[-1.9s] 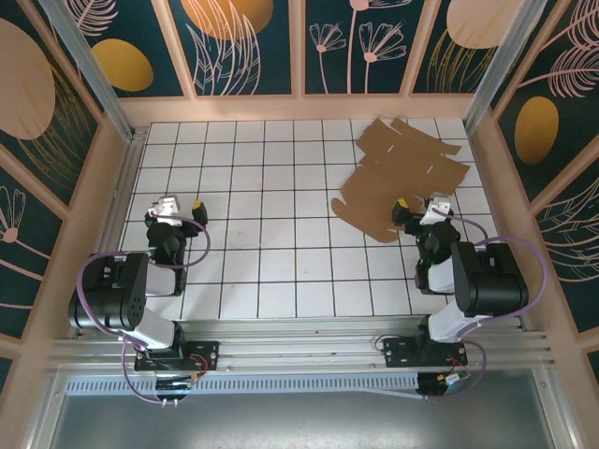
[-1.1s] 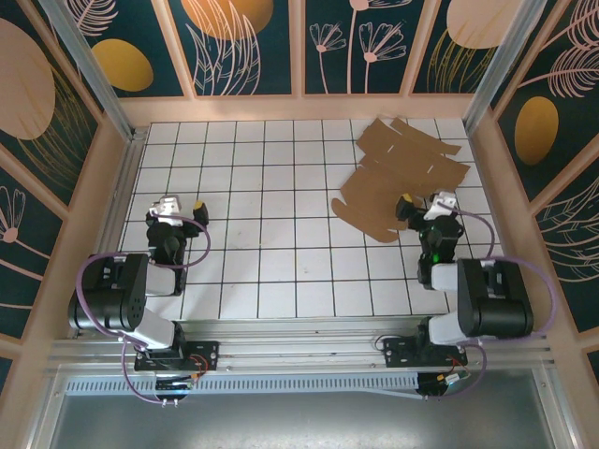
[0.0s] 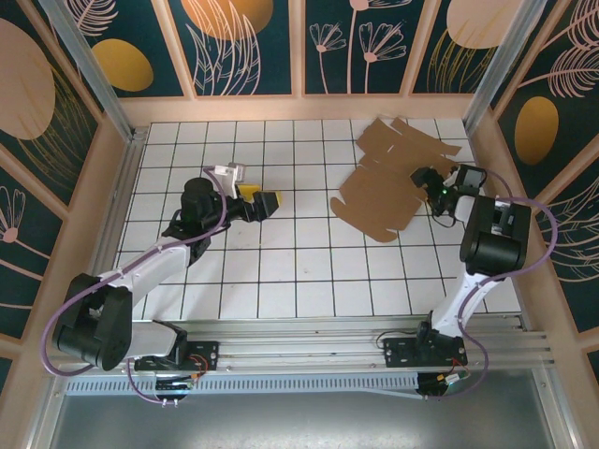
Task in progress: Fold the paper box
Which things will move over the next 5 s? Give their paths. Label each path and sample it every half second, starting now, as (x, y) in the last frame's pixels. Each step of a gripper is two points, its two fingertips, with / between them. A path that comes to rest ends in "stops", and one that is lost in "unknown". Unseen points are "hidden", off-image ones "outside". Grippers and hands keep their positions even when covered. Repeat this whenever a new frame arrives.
brown cardboard box: (397, 178) (396, 178) (361, 185) (326, 192) (298, 199) (296, 201) (293, 188) (299, 188) (295, 195) (297, 210) (299, 218)
robot's left gripper: (260, 188)/(280, 194) (257, 193)/(279, 195) (239, 185)/(264, 179) (227, 175)/(250, 164) (242, 181)/(253, 174) (249, 177)/(251, 175) (245, 156)/(245, 156) (252, 158)/(252, 158) (249, 159)/(251, 160) (207, 150)/(231, 157) (241, 169)/(261, 187)
robot's right gripper: (413, 177)/(426, 198) (406, 194)/(418, 211) (389, 199)/(390, 199) (339, 205)/(339, 205) (333, 210)/(334, 210) (333, 210)/(333, 210) (353, 169)/(366, 173) (330, 136)/(347, 116) (312, 145)/(314, 141) (303, 165)/(304, 165) (307, 162)/(307, 162)

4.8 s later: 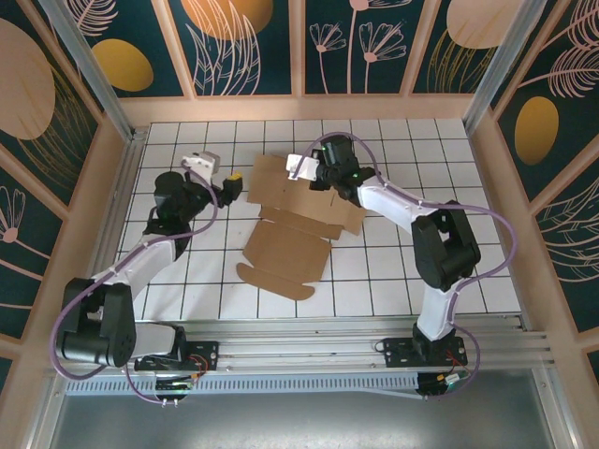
brown cardboard box: (298, 220) (301, 215) (306, 212) (316, 211) (326, 210) (330, 207) (328, 206) (322, 207) (319, 212) (319, 219) (316, 220)
robot's left gripper: (217, 163)/(240, 173) (258, 152)/(272, 171) (268, 148)/(278, 162) (273, 156)/(278, 162) (282, 163)/(283, 165) (281, 167)/(281, 167) (282, 166)/(282, 167) (272, 157)/(279, 165) (264, 163)/(271, 161) (281, 177)/(280, 166) (276, 169)/(275, 165)
robot's right gripper: (306, 166)/(306, 165) (307, 151)/(307, 151) (304, 165)/(304, 164) (302, 168)/(302, 168) (308, 178)/(310, 168) (324, 171)/(329, 145) (318, 157)/(319, 152) (317, 159)/(317, 158) (320, 162)/(320, 161) (317, 168)/(317, 168) (315, 174)/(315, 173)

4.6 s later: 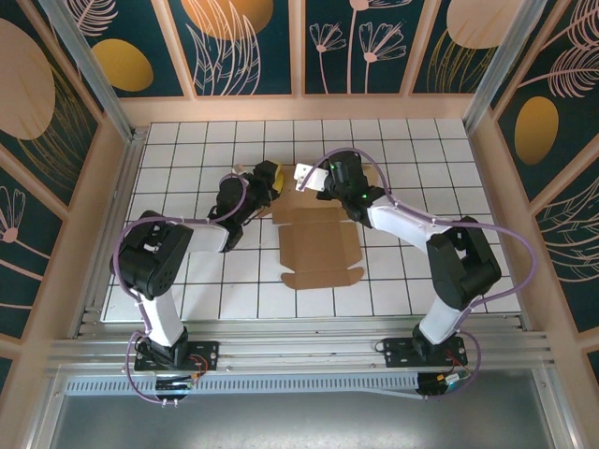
robot's left gripper: (281, 174)/(279, 164) (276, 169)/(275, 166) (277, 165)/(277, 163) (286, 180)/(283, 172) (293, 180)/(290, 171) (278, 180)/(277, 165) (259, 184)/(272, 180) (271, 211)/(285, 208) (264, 200)/(283, 198) (276, 204)/(290, 202) (284, 203)/(288, 202)

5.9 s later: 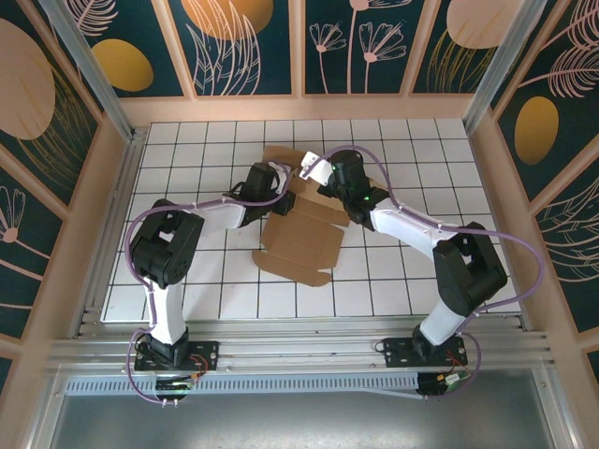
brown cardboard box: (314, 213) (314, 217) (314, 212) (314, 211) (314, 211) (314, 213) (311, 212) (320, 200) (337, 187) (341, 188) (341, 191)
robot's left gripper: (286, 195)/(292, 197) (293, 197)/(294, 198) (292, 195)/(292, 195) (291, 197)/(291, 197) (292, 196)/(292, 196) (293, 194)/(293, 194) (292, 194)/(292, 194) (289, 182)/(300, 187) (252, 147)/(268, 152) (280, 128)/(297, 149) (294, 137)/(305, 152)
robot's right gripper: (325, 165)/(325, 165) (326, 168)/(326, 167) (322, 158)/(341, 140) (362, 144)/(381, 145) (346, 160)/(359, 161) (344, 168)/(354, 168) (355, 173)/(356, 173) (355, 157)/(355, 157) (359, 142)/(359, 142) (353, 145)/(353, 145) (353, 147)/(353, 147)

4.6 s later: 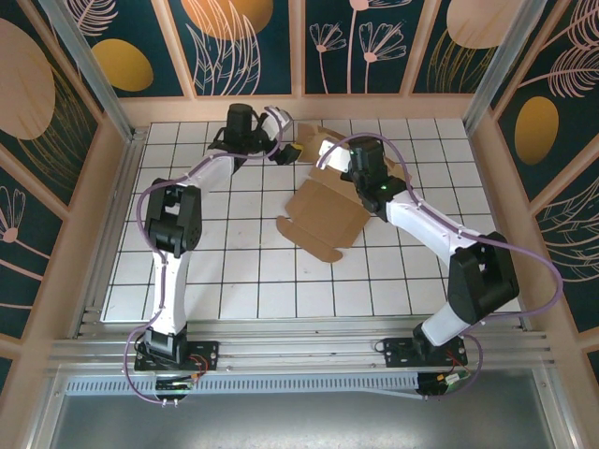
brown cardboard box: (341, 191) (341, 191) (340, 194) (338, 196) (338, 206) (335, 217) (329, 223) (333, 226) (335, 228) stops
robot's left gripper: (284, 125)/(300, 147) (296, 141)/(306, 152) (300, 157)/(303, 159) (307, 163)/(307, 163) (316, 188)/(316, 188) (313, 200)/(313, 200) (312, 202)/(312, 202) (317, 205)/(317, 205) (317, 205)/(317, 205) (315, 207)/(319, 210) (305, 194)/(325, 212)
robot's right gripper: (353, 147)/(353, 147) (352, 147)/(352, 147) (352, 148)/(352, 148) (351, 151)/(351, 151) (351, 163)/(351, 163) (351, 180)/(351, 180) (327, 176)/(346, 156) (381, 150)/(398, 151) (362, 185)/(372, 190) (358, 190)/(366, 195) (358, 192)/(367, 196)

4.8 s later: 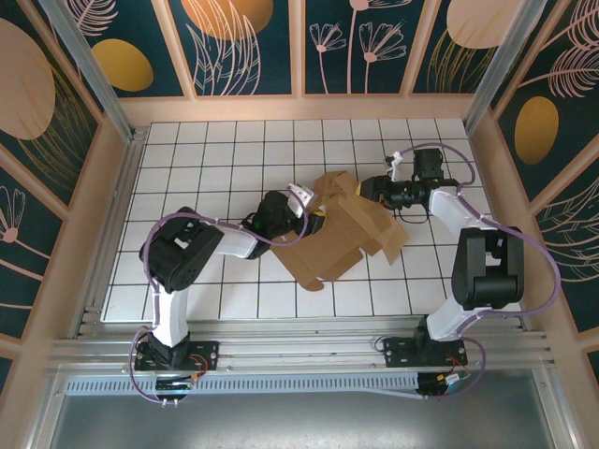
brown cardboard box: (338, 229) (338, 229) (339, 229) (334, 228) (327, 224) (323, 218) (328, 221) (323, 225) (319, 220) (319, 218) (319, 214)
robot's left gripper: (310, 203)/(324, 215) (287, 169)/(306, 184) (305, 172)/(315, 190) (318, 181)/(324, 196) (335, 183)/(340, 197) (343, 188)/(344, 190) (338, 189)/(338, 189) (318, 195)/(323, 198) (323, 188)/(323, 188) (317, 186)/(325, 189) (325, 181)/(325, 181)
robot's right gripper: (357, 192)/(365, 197) (358, 191)/(367, 195) (357, 192)/(366, 195) (355, 192)/(365, 196) (353, 192)/(362, 196) (353, 192)/(362, 196) (352, 188)/(362, 193) (339, 189)/(345, 192) (339, 186)/(347, 189) stops

